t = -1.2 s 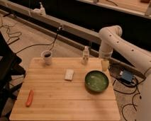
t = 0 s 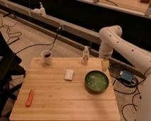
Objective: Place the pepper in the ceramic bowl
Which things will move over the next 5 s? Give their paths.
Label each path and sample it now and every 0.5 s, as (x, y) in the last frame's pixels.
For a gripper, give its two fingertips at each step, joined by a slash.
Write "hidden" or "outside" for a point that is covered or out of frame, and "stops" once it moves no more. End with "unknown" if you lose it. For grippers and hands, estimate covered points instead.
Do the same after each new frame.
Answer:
robot's right gripper: (104, 72)/(100, 60) (104, 72)/(100, 60) (103, 72)/(99, 60) (98, 71)/(93, 59) (82, 69)/(75, 56) (68, 72)/(60, 60) (64, 75)/(54, 63) (64, 77)/(54, 66) (56, 82)/(46, 73) (47, 89)/(35, 80) (48, 89)/(36, 81)

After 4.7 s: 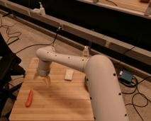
red pepper: (30, 98) (30, 98) (30, 98) (30, 98) (30, 99) (32, 97) (38, 91) (51, 82) (63, 77) (66, 76) (82, 73)
robot's right gripper: (47, 89)/(35, 80) (48, 91)/(36, 83) (40, 94)/(26, 87) (35, 98)/(20, 92) (35, 100)/(25, 97) (34, 95)/(32, 95) (41, 89)/(40, 89) (55, 82)/(54, 81) (68, 77)/(68, 76) (69, 77)/(68, 76) (85, 74)/(85, 69)

